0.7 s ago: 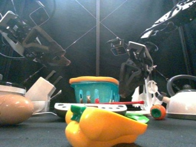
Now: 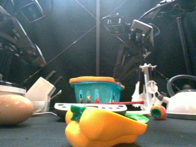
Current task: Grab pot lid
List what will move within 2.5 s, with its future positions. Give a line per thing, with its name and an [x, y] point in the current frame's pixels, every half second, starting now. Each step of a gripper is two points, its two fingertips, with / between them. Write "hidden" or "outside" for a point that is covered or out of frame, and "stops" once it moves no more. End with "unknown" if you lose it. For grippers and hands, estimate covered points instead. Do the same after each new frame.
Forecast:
black pot lid with gray knob: [7, 84] [7, 84] [8, 84] [8, 84] [9, 83] [9, 81]
left gripper: [43, 65]/[45, 63] [0, 65]/[2, 68] [0, 74]/[6, 76] [0, 80]/[7, 81] [0, 79]/[7, 80] [0, 77]/[9, 79]
right gripper: [115, 81]/[118, 81] [122, 87]/[124, 88] [122, 87]/[124, 87] [122, 88]/[125, 89] stops

